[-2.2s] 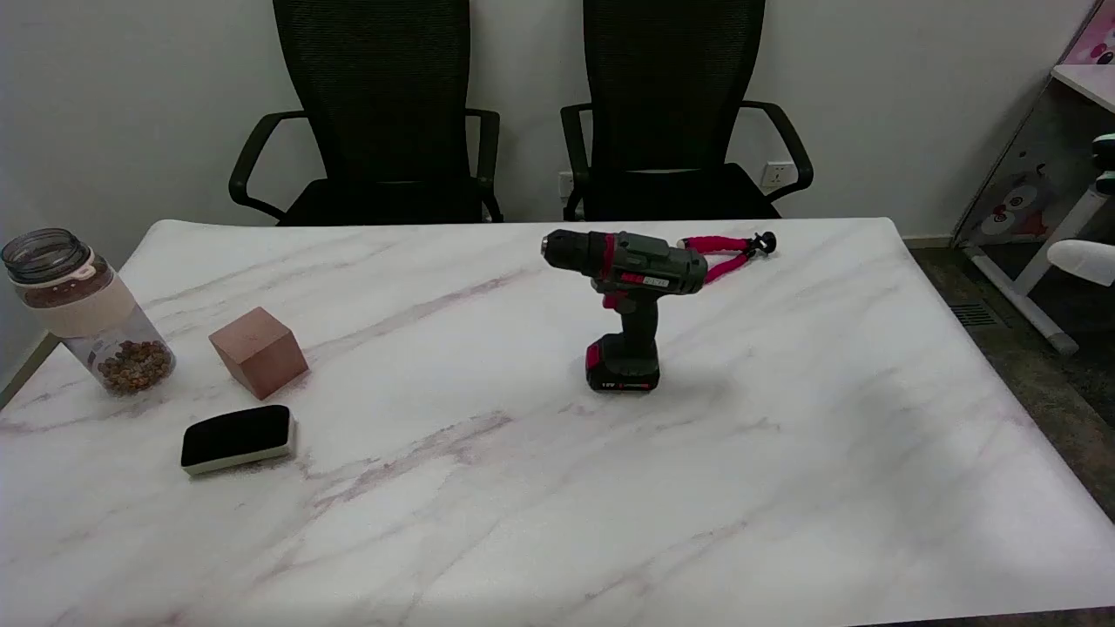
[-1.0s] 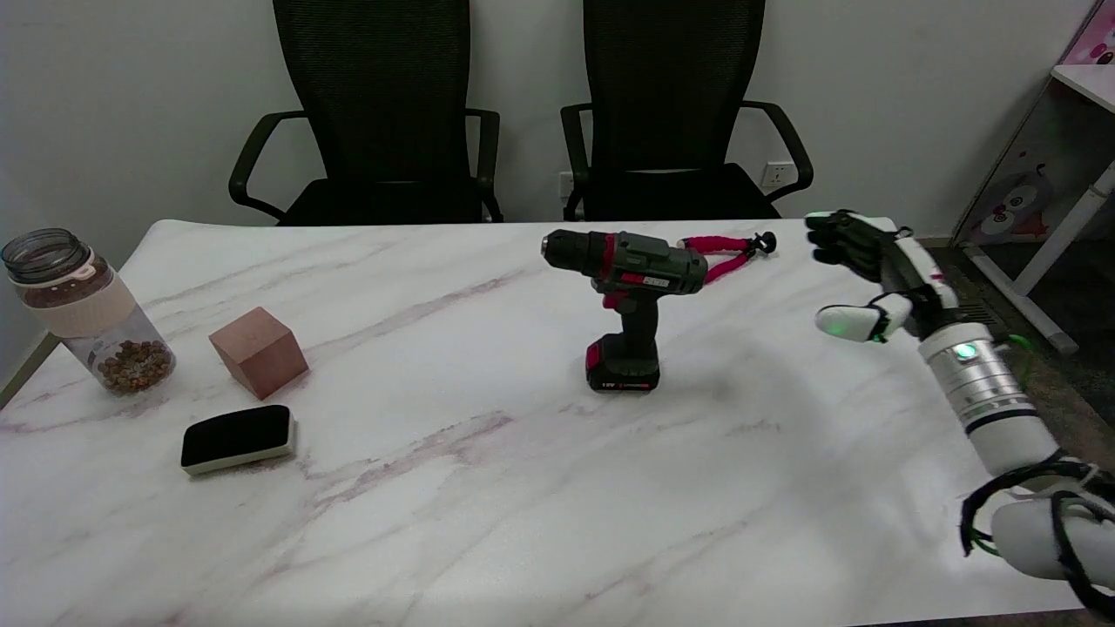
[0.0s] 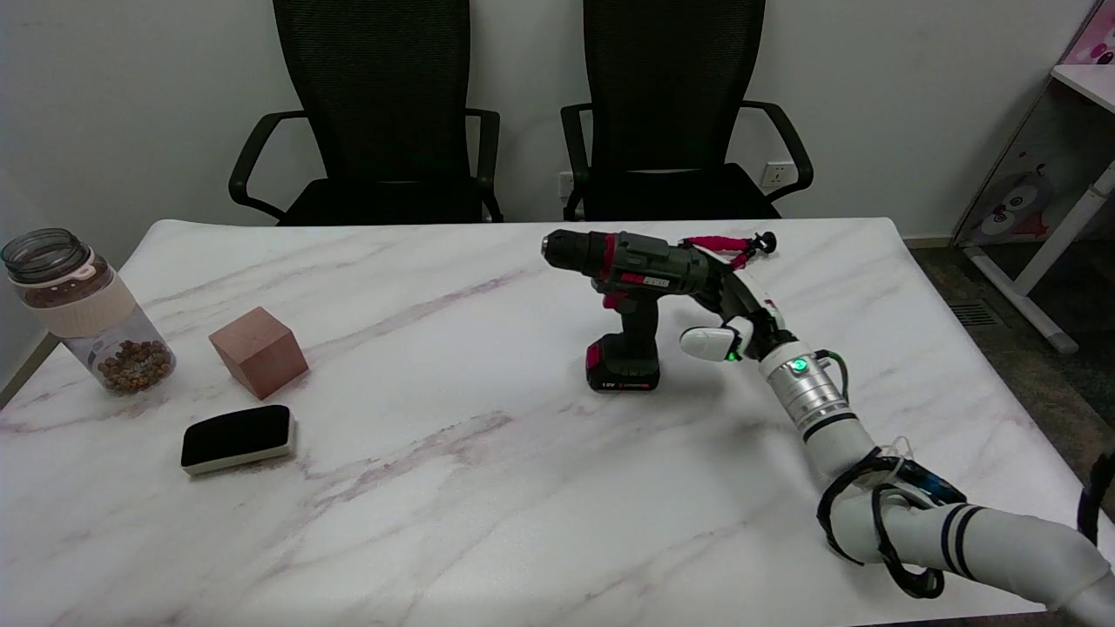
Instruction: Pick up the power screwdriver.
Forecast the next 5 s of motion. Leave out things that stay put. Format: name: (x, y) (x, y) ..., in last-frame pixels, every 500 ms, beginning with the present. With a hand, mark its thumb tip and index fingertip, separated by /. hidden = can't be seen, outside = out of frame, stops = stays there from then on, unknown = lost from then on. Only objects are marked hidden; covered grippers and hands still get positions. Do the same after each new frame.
five-fingered robot hand: (685, 341)/(662, 254) (652, 343)/(625, 270) (640, 338)/(609, 276) (627, 332)/(593, 282) (616, 322)/(584, 286) (609, 309)/(584, 291) (608, 302)/(586, 300) (611, 300)/(592, 306) (622, 315)/(594, 303) (624, 337)/(592, 294) (608, 344)/(592, 309)

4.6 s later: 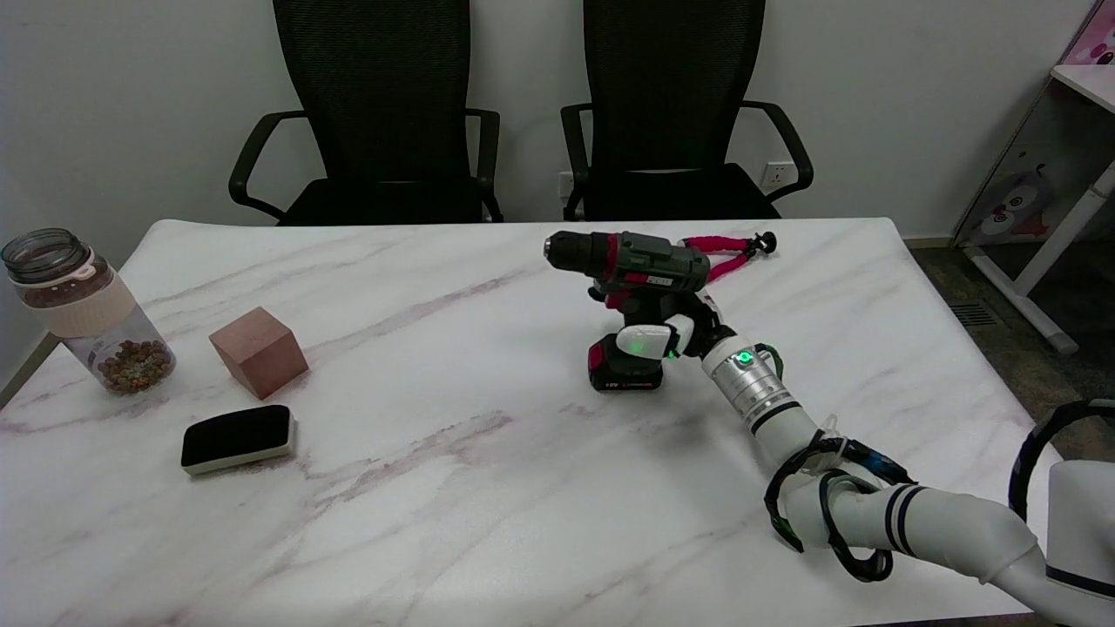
black and red power screwdriver: (629, 303) (629, 303) (629, 303) (636, 306) (637, 306) (637, 304) (636, 303) (629, 303) (625, 294) (631, 254) (638, 186)
five-fingered robot hand: (620, 340)/(591, 293) (605, 345)/(592, 313) (599, 338)/(592, 324) (594, 323)/(603, 317) (590, 315)/(605, 312) (587, 310)/(604, 309) (584, 305)/(603, 305) (576, 301)/(595, 301) (571, 287)/(592, 287) (571, 247)/(594, 242) (575, 178)/(598, 170)

